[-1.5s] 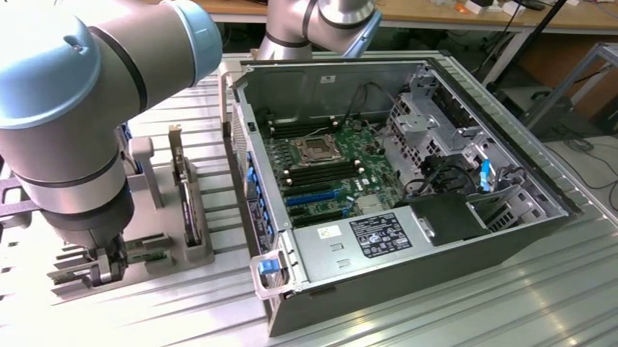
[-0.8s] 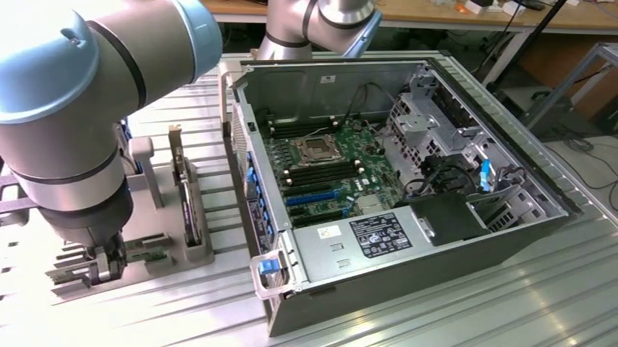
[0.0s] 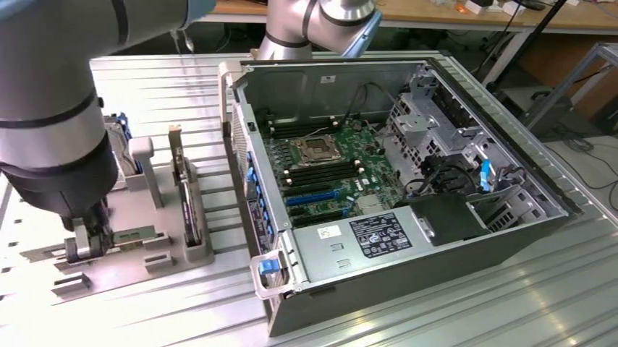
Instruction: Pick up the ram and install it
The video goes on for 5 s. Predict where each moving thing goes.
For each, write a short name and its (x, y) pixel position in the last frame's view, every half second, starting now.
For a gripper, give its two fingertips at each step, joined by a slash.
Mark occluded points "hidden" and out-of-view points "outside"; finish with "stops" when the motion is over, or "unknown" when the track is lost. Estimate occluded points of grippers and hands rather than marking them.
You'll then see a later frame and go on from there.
green RAM stick: (90, 244) (91, 232) (91, 219) (104, 207) (136, 195) (168, 183) (199, 171) (233, 162) (266, 158) (295, 152) (317, 137)
gripper: (102, 243)/(102, 246) (93, 231)/(93, 234) (95, 219)/(95, 222) (118, 205)/(118, 208) (150, 196)/(151, 199) (176, 187)/(176, 190) (209, 167)/(210, 170) (240, 161)/(241, 164) (271, 156)/(273, 159) (299, 152)/(300, 155) (326, 140)/(327, 143)

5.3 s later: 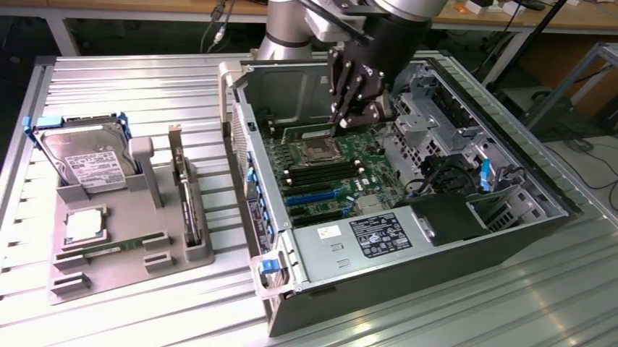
green RAM stick: (330, 128) (349, 122) (359, 119) (361, 115) (357, 109) (355, 106) (355, 105) (355, 107) (353, 112) (350, 120) (347, 126)
gripper: (333, 131)/(334, 133) (355, 122)/(356, 124) (365, 120)/(366, 122) (363, 116)/(364, 118) (357, 107)/(358, 109) (357, 107)/(358, 109) (357, 107)/(358, 109) (356, 108)/(358, 109) (354, 117)/(355, 119) (351, 122)/(352, 124) (349, 129)/(349, 131)

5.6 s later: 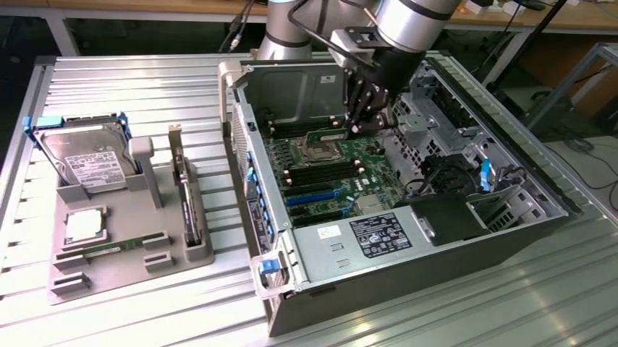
green RAM stick: (345, 134) (343, 140) (342, 145) (340, 149) (337, 154) (333, 160) (331, 163) stops
gripper: (346, 135)/(347, 137) (344, 141)/(345, 142) (343, 145)/(344, 147) (340, 151)/(341, 153) (338, 155)/(339, 157) (334, 161)/(335, 163) stops

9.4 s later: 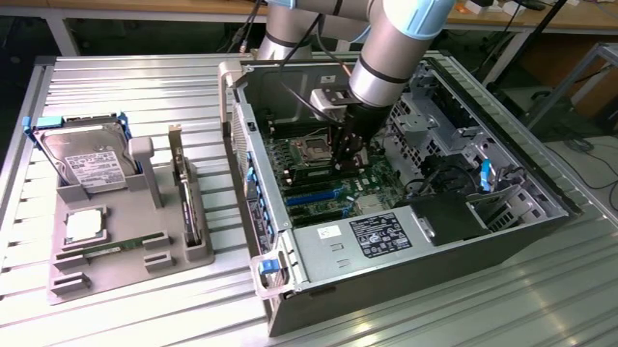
gripper: (332, 171)/(333, 173) (332, 172)/(332, 173) (332, 173)/(333, 175) (332, 175)/(333, 176) (333, 176)/(334, 177) (333, 176)/(334, 178) (332, 175)/(335, 179) (334, 165)/(338, 173) (337, 159)/(341, 166) (348, 157)/(352, 164) (354, 155)/(358, 162)

